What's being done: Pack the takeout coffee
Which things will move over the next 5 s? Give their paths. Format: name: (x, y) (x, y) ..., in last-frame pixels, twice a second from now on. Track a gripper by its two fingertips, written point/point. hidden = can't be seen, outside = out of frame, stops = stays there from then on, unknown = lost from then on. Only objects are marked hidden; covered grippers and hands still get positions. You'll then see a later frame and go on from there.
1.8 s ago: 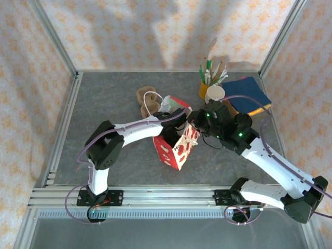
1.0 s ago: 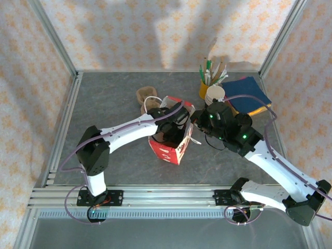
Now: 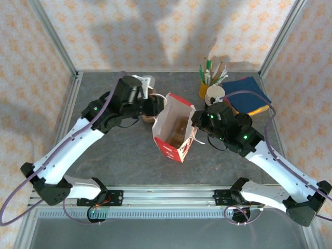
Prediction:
red and white paper bag: (174, 128) (174, 136) (175, 140) (174, 136) (174, 131) (174, 127) (172, 126) (170, 124) stops
brown pulp cup carrier: (177, 135) (174, 136) (174, 135) (172, 134) (171, 133) (169, 133) stops
robot's left gripper: (160, 103)/(164, 103) (126, 93)/(133, 91) (119, 99)/(127, 96) (120, 99)/(128, 96) (121, 102)/(129, 99) (121, 104)/(129, 101) (121, 104)/(129, 101) (120, 104)/(128, 100) (120, 104)/(128, 101) (116, 105)/(126, 101) (102, 111)/(120, 104)
robot's right gripper: (194, 115)/(194, 115) (191, 116)/(191, 116) (190, 122)/(190, 122) (186, 123)/(186, 123) (184, 110)/(184, 110) (191, 107)/(191, 107) (190, 109)/(190, 109) (187, 105)/(187, 105) (184, 101)/(185, 102) (184, 86)/(193, 90) (225, 91)/(238, 99)

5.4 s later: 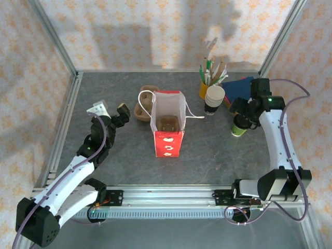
robot's right gripper: (234, 110)/(251, 119) (234, 114)/(253, 123) (236, 116)/(252, 124) stops

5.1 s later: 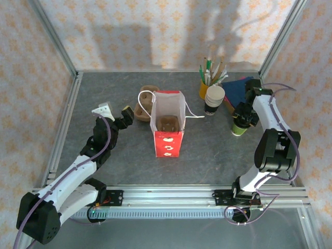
red and white paper bag: (168, 123) (168, 123) (168, 123) (168, 123) (168, 123) (168, 123) (168, 123) (168, 123) (171, 124) (176, 124) (176, 125)
brown pulp cup carrier: (168, 132) (168, 132) (168, 132) (168, 132) (168, 132) (168, 132) (168, 132) (168, 132) (170, 133) (175, 134) hidden
green coffee cup with black lid: (241, 124) (233, 125) (223, 126) (219, 128) (219, 128) (218, 121) (215, 110) (202, 100) (185, 102) (176, 118) (175, 123)
robot's left gripper: (109, 112)/(127, 107) (110, 110)/(127, 105) (110, 110)/(127, 105) (110, 110)/(128, 105) (110, 110)/(128, 105) (114, 111)/(130, 107) (128, 125)/(142, 124) (136, 139)/(149, 139) (142, 143)/(155, 144) (151, 141)/(164, 143) (149, 139)/(163, 142)
robot's right gripper: (237, 118)/(249, 123) (232, 118)/(243, 123) (219, 121)/(231, 124) (215, 123)/(228, 126) (215, 122)/(227, 126) (214, 120)/(227, 123) (215, 106)/(227, 110) (205, 94)/(218, 97) (183, 101)/(196, 103) (175, 112)/(188, 113) (169, 121)/(181, 119)

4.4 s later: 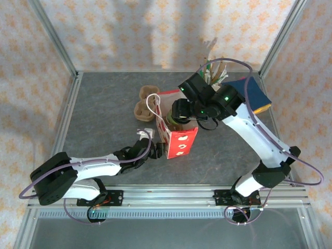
red and white paper bag: (176, 124) (176, 125) (176, 125) (176, 125) (176, 125) (175, 125) (175, 125) (177, 128) (180, 131) stops
green coffee cup with black lid: (176, 117) (175, 122) (175, 125) hidden hidden hidden hidden hidden hidden hidden hidden
robot's right gripper: (176, 112)/(190, 113) (170, 119)/(182, 119) (172, 124)/(184, 122) (173, 128)/(185, 127) (172, 131)/(184, 129) (172, 132)/(183, 130) (172, 132)/(183, 130) (173, 136)/(185, 134) (177, 142)/(188, 140) stops

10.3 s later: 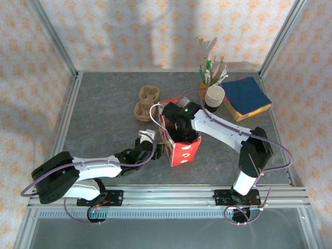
robot's right gripper: (176, 145)/(187, 143) (175, 145)/(187, 143) (175, 144)/(186, 142) (174, 145)/(187, 141) (172, 144)/(188, 140) (171, 143)/(191, 138) (171, 142)/(191, 137) (171, 141)/(190, 136) (171, 141)/(190, 136) (170, 139)/(189, 134) (172, 138)/(187, 134)

